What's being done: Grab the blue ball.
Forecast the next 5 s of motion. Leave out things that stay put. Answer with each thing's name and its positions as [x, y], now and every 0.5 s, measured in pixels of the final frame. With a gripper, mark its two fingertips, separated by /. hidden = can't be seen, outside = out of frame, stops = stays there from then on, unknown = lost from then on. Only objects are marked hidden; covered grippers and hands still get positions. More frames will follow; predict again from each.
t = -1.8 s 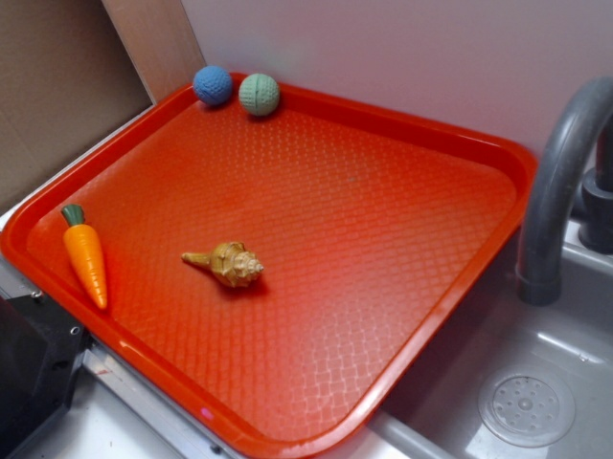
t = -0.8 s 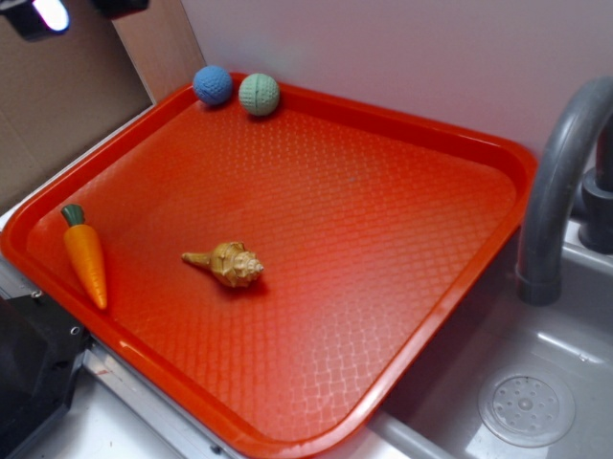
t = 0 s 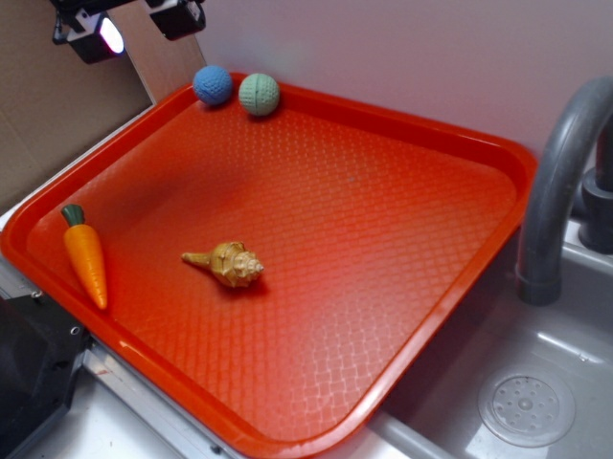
robot's right gripper: [121, 45]/[183, 24] [152, 66]/[211, 49] [159, 72]/[213, 52] [132, 87]/[185, 67] [133, 88]/[186, 68] [155, 91]/[209, 73] [166, 82]/[219, 63] [179, 80]/[232, 62] [175, 84]/[228, 68] [181, 92]/[233, 78] [195, 95]/[232, 85]

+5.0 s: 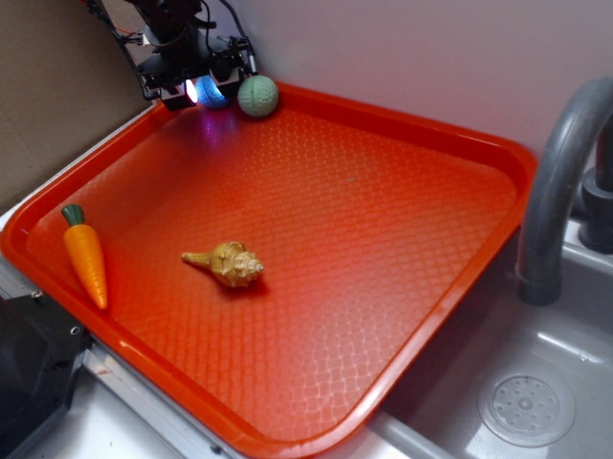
blue ball: [215, 88] [214, 88] [211, 91] [202, 96] [181, 99] [203, 90] [201, 89] [202, 88] stops
green ball: [258, 97] [257, 97] [256, 98] [260, 104] [280, 114] [272, 101] [267, 98] stops
robot's right gripper: [195, 95]/[232, 85] [201, 94]/[230, 86] [201, 94]/[230, 86] [183, 85]/[209, 81] [91, 17]/[109, 14] [85, 0]/outside [110, 32]/[160, 24] [132, 53]/[191, 40] [143, 69]/[199, 55] [150, 72]/[205, 57] [163, 84]/[216, 71]

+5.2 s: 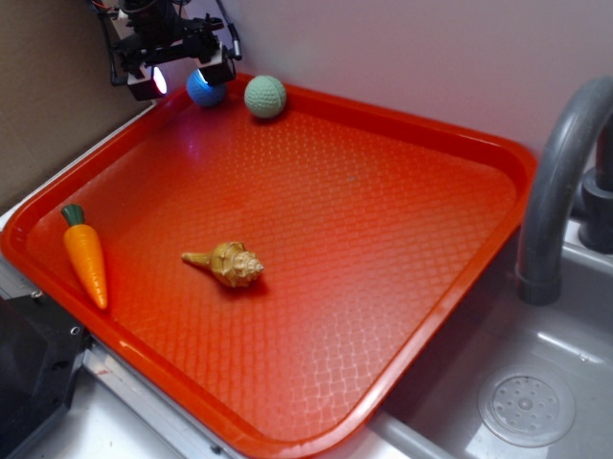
blue ball: [206, 86] [208, 86] [211, 87] [212, 87] [214, 87] [212, 87] [210, 87] [209, 87] [206, 86] [200, 78] [184, 85]
robot's right gripper: [164, 85]/[217, 73] [170, 85]/[223, 73] [182, 88]/[234, 74] [189, 93]/[240, 79] [192, 92]/[242, 79] [204, 89]/[239, 80] [206, 88]/[235, 80] [207, 87]/[235, 79] [201, 83]/[229, 74] [196, 79]/[224, 69] [187, 82]/[216, 73]

